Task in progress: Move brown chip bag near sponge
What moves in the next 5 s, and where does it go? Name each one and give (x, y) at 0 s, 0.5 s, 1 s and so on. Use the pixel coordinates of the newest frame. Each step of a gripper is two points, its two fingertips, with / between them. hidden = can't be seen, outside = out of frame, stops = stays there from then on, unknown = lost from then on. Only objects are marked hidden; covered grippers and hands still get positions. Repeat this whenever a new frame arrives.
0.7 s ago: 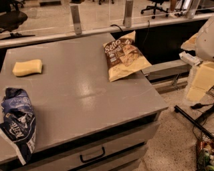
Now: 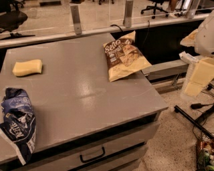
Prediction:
robot gripper: (185, 98)/(181, 43) (171, 83)/(170, 34) (154, 68)/(156, 26) (137, 61)/(144, 27) (130, 59)/(140, 29) (128, 60)/(138, 31) (125, 61)/(134, 35) (123, 65)/(132, 43) (122, 66)/(128, 53) (122, 67)/(125, 60) (123, 65)/(124, 61)

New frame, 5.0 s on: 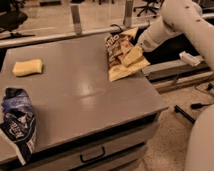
brown chip bag: (125, 55) (121, 48) (117, 42) (111, 34) (99, 31) (87, 33) (77, 38) (67, 43) (61, 47) (57, 50) (58, 54)
robot gripper: (123, 65)/(124, 61) (120, 57)/(121, 53) (116, 49)/(117, 45) (111, 41)/(112, 36) (100, 37)/(102, 32) (90, 37)/(91, 33) (81, 42)/(82, 38) (71, 47)/(72, 43) (66, 50)/(67, 46) (65, 52)/(66, 44) (71, 54)/(72, 33)

